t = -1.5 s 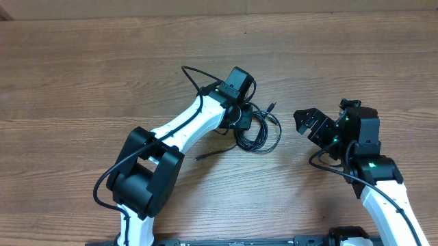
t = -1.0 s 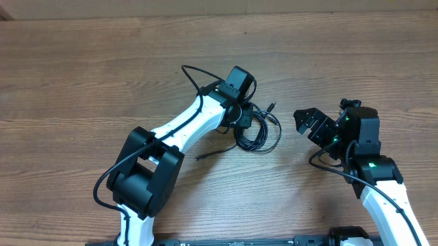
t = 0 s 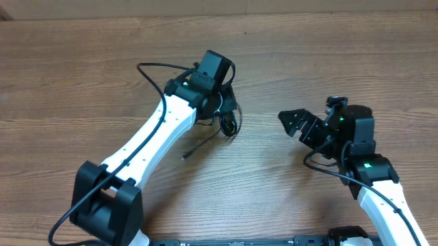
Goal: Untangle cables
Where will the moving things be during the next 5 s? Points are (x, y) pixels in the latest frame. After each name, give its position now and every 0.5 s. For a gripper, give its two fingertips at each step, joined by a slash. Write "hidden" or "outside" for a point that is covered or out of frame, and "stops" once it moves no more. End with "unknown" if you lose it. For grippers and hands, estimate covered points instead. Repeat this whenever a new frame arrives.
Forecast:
black cable bundle: (227, 122) (225, 124) (223, 126) (222, 128) (222, 128) (222, 128) (222, 129) (221, 132) (214, 128) (218, 128) (220, 128)
robot's left gripper: (225, 105)/(225, 105) (224, 106)/(225, 105) (207, 114)/(238, 103) (208, 115)/(234, 107) (206, 119)/(226, 114) (202, 127)/(214, 121) (208, 120)/(208, 119) (204, 123)/(204, 123) (201, 117)/(201, 117) (204, 121)/(205, 121) (208, 118)/(208, 117)
robot's right gripper: (280, 116)/(301, 128) (261, 127)/(279, 144) (260, 119)/(277, 137) (260, 119)/(277, 137) (260, 119)/(277, 137) (260, 119)/(277, 137) (260, 122)/(277, 140) (261, 125)/(278, 143) (258, 126)/(275, 145) (239, 136)/(253, 153) (229, 143)/(238, 160)

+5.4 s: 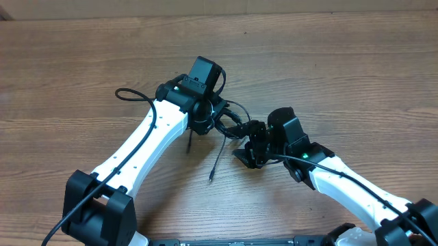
black cable bundle: (227, 126) (230, 128) (237, 119) (243, 111) (240, 104) (235, 97) (229, 92) (225, 88) (226, 83) (225, 79) (226, 79)
robot's left gripper: (216, 117)/(216, 117) (222, 119)/(222, 119) (230, 117)/(230, 117) (240, 110)/(240, 110) (233, 98)/(233, 98) (228, 93)/(228, 93) (218, 89)/(218, 89) (216, 88)/(217, 88) (221, 82)/(221, 82) stops
robot's right gripper: (228, 133)/(233, 151) (228, 130)/(233, 147) (231, 131)/(235, 142) (237, 132)/(241, 141) (246, 132)/(250, 139) (261, 139)/(266, 145) (287, 137)/(292, 141) (254, 109)/(261, 117) (230, 110)/(237, 123) (227, 107)/(238, 120) (231, 92)/(237, 114)

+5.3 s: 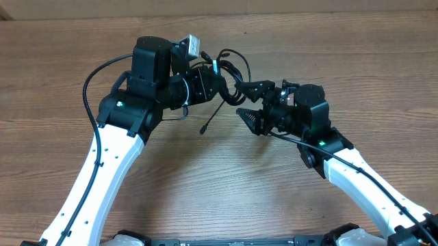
black cable bundle: (229, 81) (226, 86) (235, 101) (241, 108) (239, 109) (241, 119) (243, 129) (243, 135) (240, 143) (225, 143) (212, 138)
robot's left gripper: (223, 81)/(223, 81) (228, 75)/(228, 75) (226, 69)/(226, 69) (204, 59)/(204, 59) (199, 98)/(215, 87) (214, 111)/(228, 117) (228, 118)/(239, 127) (234, 127)/(243, 137) (249, 143)/(249, 144) (238, 139)/(238, 139) (199, 139)/(226, 140)
robot's right gripper: (237, 87)/(238, 109) (235, 97)/(235, 98) (245, 113)/(245, 113) (276, 120)/(276, 120) (254, 102)/(254, 102) (245, 112)/(245, 112) (257, 111)/(257, 111) (256, 115)/(256, 115) (254, 117)/(255, 117) (255, 118)/(265, 123) (265, 121)/(287, 133)

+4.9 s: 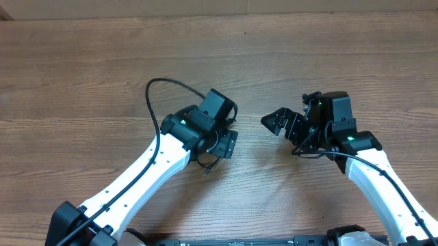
black cable bundle: (212, 139) (211, 136) (211, 135) (212, 132) stops
robot's left gripper: (203, 135)/(230, 143) (188, 158)/(215, 138) (197, 156)/(215, 132) (207, 138)/(208, 138) (207, 138)/(208, 138) (213, 140)/(213, 140) (196, 144)/(214, 134) (183, 136)/(195, 128) (192, 131)/(193, 131) (189, 134)/(196, 129) (195, 127)/(195, 127)

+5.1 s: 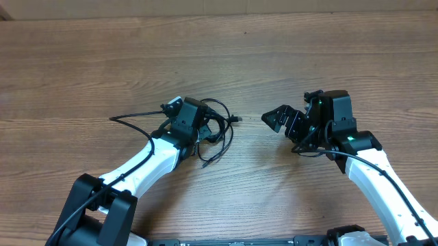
black cable bundle: (214, 128) (216, 148) (212, 146) (212, 146) (213, 146) (214, 148) (213, 149) (213, 149) (208, 152) stops
robot's left gripper: (196, 128)/(196, 127) (197, 141)/(204, 137) (180, 135)/(202, 124) (177, 135)/(192, 124) (191, 133)/(196, 129) (196, 128)/(196, 128) (198, 132)/(198, 132) (202, 133)/(202, 133) (182, 117)/(182, 117) (185, 141)/(185, 141) (188, 139)/(188, 139)
robot's right gripper: (264, 118)/(286, 132) (264, 119)/(284, 135) (264, 120)/(284, 135) (264, 120)/(284, 136) (264, 132)/(286, 148) (234, 159)/(258, 163) (211, 163)/(226, 149) (211, 161)/(213, 160) (203, 187)/(203, 187) (207, 159)/(218, 155) (223, 159)/(228, 162)

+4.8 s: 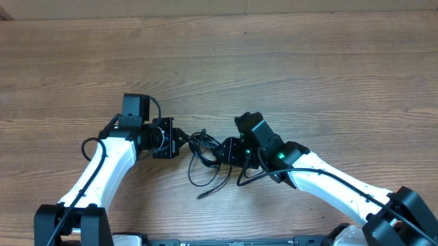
black cable bundle: (207, 154) (207, 153) (207, 152) (203, 154) (204, 152) (204, 152) (207, 147) (211, 140) (213, 140) (212, 141) (214, 144)
robot's left gripper: (188, 139)/(188, 139) (189, 137)/(188, 137) (187, 136)/(187, 136) (186, 139)/(187, 134) (182, 147)/(188, 141) (183, 162)/(195, 156) (195, 157)/(195, 157) (198, 142)/(198, 142) (201, 144)/(201, 143) (206, 144)/(206, 143) (213, 140)/(213, 140)
robot's right gripper: (216, 153)/(223, 155) (226, 163)/(232, 167) (223, 163)/(244, 175) (221, 159)/(242, 171) (224, 160)/(245, 172) (227, 161)/(249, 174) (226, 164)/(248, 176) (219, 171)/(237, 187) (214, 157)/(229, 173) (219, 158)/(233, 172) (223, 160)/(236, 174)

